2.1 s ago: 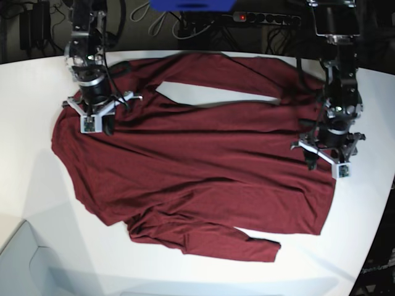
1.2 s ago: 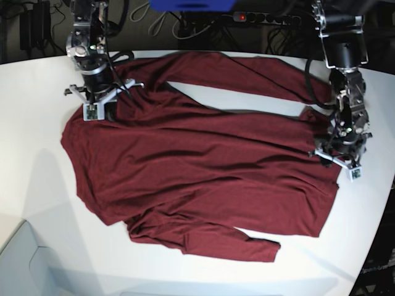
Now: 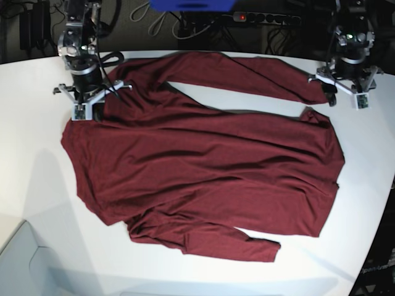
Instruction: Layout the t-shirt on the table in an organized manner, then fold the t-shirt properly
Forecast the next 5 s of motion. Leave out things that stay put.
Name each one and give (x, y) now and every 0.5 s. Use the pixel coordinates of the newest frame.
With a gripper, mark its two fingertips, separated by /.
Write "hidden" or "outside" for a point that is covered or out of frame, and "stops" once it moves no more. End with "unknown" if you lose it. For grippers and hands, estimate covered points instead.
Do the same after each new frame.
robot's left gripper: (350, 104)/(330, 106) (334, 92)/(320, 93) (349, 98)/(348, 98) (367, 99)/(366, 99) (357, 89)/(356, 89) (363, 93)/(354, 95) (358, 120)/(345, 122) (323, 116)/(310, 118) (316, 123)/(303, 125) (307, 118)/(301, 119) (344, 115)/(343, 115)
robot's right gripper: (100, 122)/(100, 122) (100, 121)/(99, 121) (100, 122)/(99, 122) (113, 112)/(112, 112) (105, 111)/(105, 111) (99, 109)/(99, 109) (100, 109)/(99, 109) (100, 109)/(99, 109) (100, 111)/(99, 111) (100, 111)/(99, 111) (98, 114)/(97, 114)

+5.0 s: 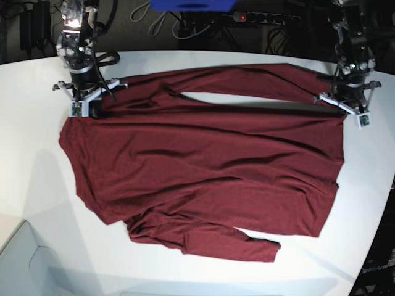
dark red long-sleeved t-shirt: (204, 160) (209, 158) (210, 157) (211, 157) (209, 156) (209, 156) (209, 156) (209, 157) (199, 160) (196, 160) (195, 161)
robot's left gripper: (344, 115)/(343, 115) (363, 115)/(362, 115) (375, 112)/(374, 112) (369, 97)/(368, 97) (367, 96)/(352, 94) (375, 128)/(356, 126) (337, 168)/(317, 169) (341, 131)/(321, 133) (347, 127)/(327, 129) (336, 163)/(316, 166) (336, 146)/(318, 147)
robot's right gripper: (98, 114)/(97, 114) (98, 114)/(98, 114) (99, 114)/(98, 114) (99, 114)/(98, 114) (98, 114)/(98, 114) (91, 117)/(91, 117) (98, 177)/(97, 177) (97, 199)/(97, 199) (80, 202)/(79, 202) (77, 206)/(77, 206) (78, 195)/(78, 195)

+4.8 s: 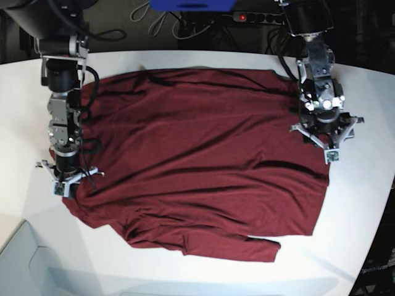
robot's left gripper: (334, 145)/(316, 146) (333, 156)/(316, 157) (343, 170)/(324, 173) (336, 112)/(318, 114) (339, 103)/(322, 107) (336, 106)/(319, 111) (330, 100)/(329, 100) (328, 87)/(327, 87) (335, 88)/(333, 88) (342, 77)/(341, 77) (342, 78)/(341, 78)
robot's right gripper: (73, 201)/(72, 201) (88, 160)/(87, 159) (87, 135)/(87, 135) (88, 113)/(87, 113) (89, 104)/(88, 104) (80, 102)/(80, 102) (75, 101)/(74, 101) (80, 97)/(80, 97) (80, 97)/(80, 97) (101, 91)/(100, 91) (133, 85)/(114, 87)

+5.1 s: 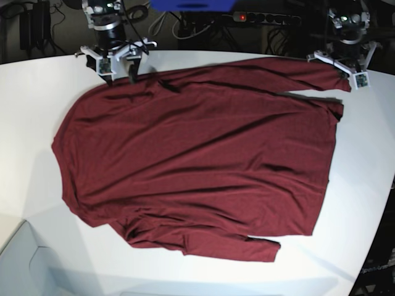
robot's left gripper: (342, 78)/(341, 78) (342, 78)/(341, 79) (342, 79)/(341, 79) (342, 81)/(340, 81) (345, 94)/(343, 94) (342, 98)/(341, 99) (342, 99)/(341, 99) stops
robot's right gripper: (134, 84)/(113, 86) (134, 82)/(114, 84) (134, 90)/(114, 91) (118, 88)/(117, 88) (114, 86)/(113, 86) (105, 90)/(104, 90) (128, 86)/(114, 87) (132, 85)/(113, 86) (129, 81)/(117, 82) (119, 83)/(117, 83) (113, 96)/(112, 96)

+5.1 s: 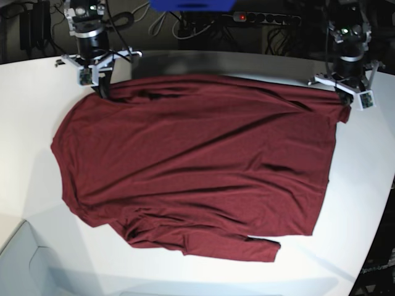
dark red long-sleeved t-shirt: (197, 162) (196, 163) (196, 168) (196, 171) (196, 173) (196, 172) stops
robot's left gripper: (344, 104)/(343, 104) (340, 101)/(339, 102) (346, 130)/(344, 130) (344, 131)/(343, 131) (339, 134)/(338, 134) (339, 126)/(337, 127) (348, 123)/(327, 130) (347, 108)/(321, 116) (346, 108)/(320, 117) (338, 111)/(327, 115) (332, 115)/(323, 117)
robot's right gripper: (107, 97)/(106, 97) (103, 95)/(102, 95) (102, 110)/(101, 110) (104, 118)/(102, 118) (103, 133)/(101, 133) (104, 132)/(103, 132) (104, 132)/(103, 132) (105, 131)/(104, 131) (119, 125)/(118, 125) (139, 112)/(122, 115) (142, 114)/(117, 118)

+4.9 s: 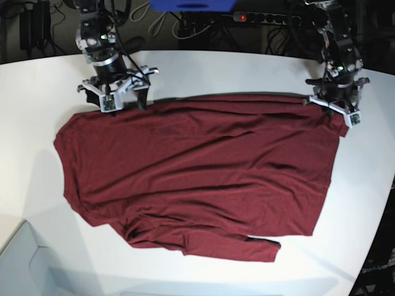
dark red long-sleeved t-shirt: (198, 171) (200, 167) (201, 164) (201, 156) (201, 152) (201, 158) (200, 168) (198, 172) stops
robot's left gripper: (337, 112)/(326, 115) (327, 117)/(325, 117) (343, 117)/(341, 117) (344, 96)/(342, 96) (345, 91)/(343, 92) (347, 106)/(346, 106) (347, 128)/(345, 128) (345, 141)/(343, 141) (337, 156)/(336, 157) (329, 155)/(328, 155) (340, 151)/(322, 159)
robot's right gripper: (143, 112)/(117, 116) (140, 112)/(118, 116) (122, 106)/(120, 107) (120, 81)/(118, 81) (116, 72)/(114, 72) (114, 87)/(112, 87) (111, 107)/(109, 108) (115, 124)/(113, 125) (117, 138)/(115, 139) (116, 142)/(114, 142) (103, 138)/(85, 141)

